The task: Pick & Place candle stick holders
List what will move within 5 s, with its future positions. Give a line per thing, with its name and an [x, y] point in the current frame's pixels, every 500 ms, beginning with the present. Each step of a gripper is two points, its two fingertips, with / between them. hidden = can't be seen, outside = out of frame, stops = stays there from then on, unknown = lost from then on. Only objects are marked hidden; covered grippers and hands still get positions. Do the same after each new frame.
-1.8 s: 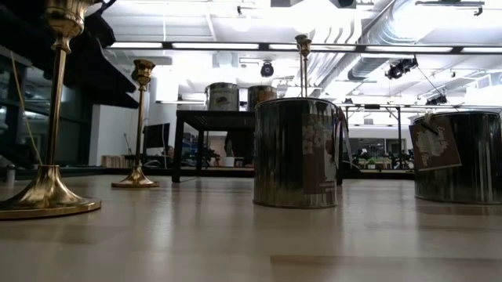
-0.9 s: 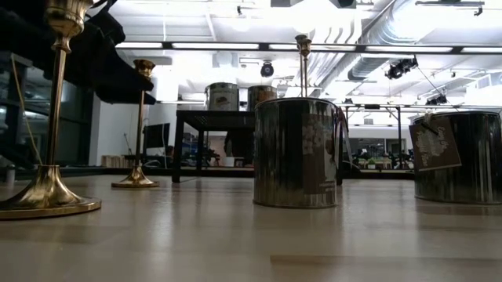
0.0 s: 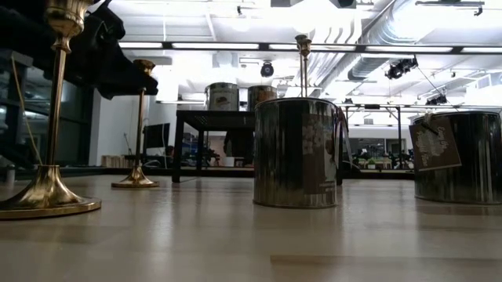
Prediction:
brass candlestick holder: [139, 125] [139, 125] [140, 125] [149, 89] [178, 50] [220, 30] [254, 40] [273, 53] [284, 62] [287, 64] [289, 67]
robot's left gripper: [157, 88]/[157, 81] [157, 87]/[157, 82] [157, 86]/[157, 82] [166, 54]/[165, 49] [193, 5]/outside outside [265, 9]/[269, 5] [281, 30]/[285, 26] [290, 40]/[294, 36] [289, 46]/[293, 43] [294, 50]/[298, 46]

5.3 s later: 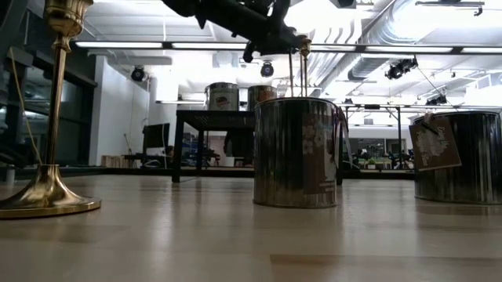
robot's left gripper: [296, 50]/[301, 45] [299, 48]/[303, 44] [298, 50]/[302, 47] [298, 50]/[303, 47] [295, 50]/[305, 43] [292, 49]/[304, 39] [273, 34]/[284, 24] [213, 40]/[219, 28] [161, 59]/[159, 44] [128, 60]/[117, 44] [117, 68]/[112, 61]

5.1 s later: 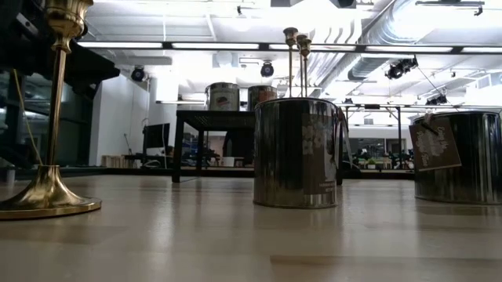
robot's right gripper: outside outside outside outside outside outside outside [384, 29]/[386, 46] [454, 62]/[467, 72] outside outside

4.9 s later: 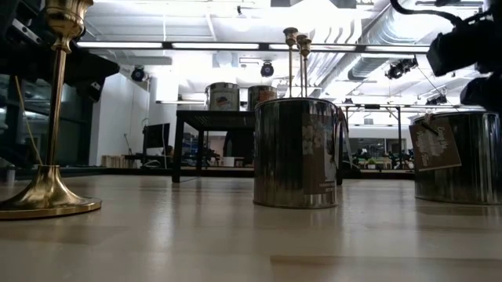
metal tin with brown tag: [460, 157] [460, 157] [414, 157] [331, 156] [272, 155] [215, 155] [192, 156] [192, 156] [192, 156] [192, 156] hidden
metal tin with floral label: [296, 153] [296, 153] [296, 153] [288, 153] [285, 153] [285, 153] [285, 153] [285, 153] [279, 153] [248, 153] [198, 153]
robot's right gripper: outside outside/[479, 166] [453, 164]/[422, 172] [360, 151]/[346, 162] [290, 143]/[287, 151] [231, 134]/[237, 141] [217, 130]/[226, 137] [307, 127]/[301, 135] [362, 140]/[330, 152] [291, 136]/[282, 154] [215, 119]/[225, 135]

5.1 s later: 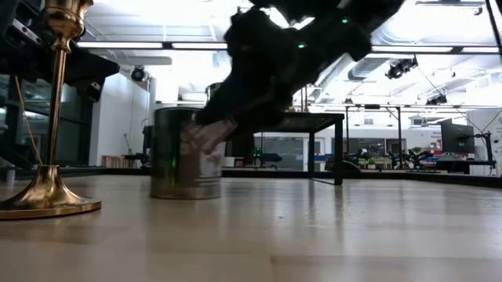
metal tin with floral label: [187, 154] [159, 154] [154, 154] stops
robot's left gripper: [115, 68]/[115, 68] [115, 68]/[115, 68] [115, 68]/[115, 68] [115, 68]/[115, 68] [115, 68]/[115, 68] [116, 63]/[116, 63] [113, 58]/[113, 58] [110, 55]/[110, 55] [106, 58]/[99, 47] [117, 94]/[101, 72] [123, 94]/[101, 77]
robot's right gripper: [205, 120]/[216, 137] [176, 114]/[192, 131] [232, 113]/[239, 132] [322, 93]/[309, 113] [345, 88]/[327, 106] stops

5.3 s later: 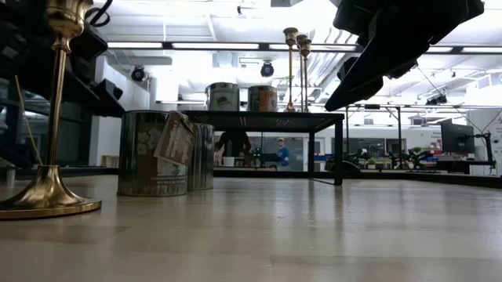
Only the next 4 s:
robot's left gripper: [122, 110]/[95, 97] [131, 119]/[96, 104] [130, 127]/[92, 118] [130, 128]/[92, 118] [130, 128]/[94, 119] [132, 129]/[98, 121] [135, 129]/[105, 123] [137, 129]/[111, 125] [137, 130]/[113, 127]
robot's right gripper: [342, 89]/[327, 108] [342, 89]/[327, 107] [342, 89]/[327, 107] [343, 90]/[327, 108] [344, 89]/[328, 108] [326, 53]/[314, 81] [338, 60]/[327, 86] [359, 72]/[346, 96] [369, 85]/[354, 106]

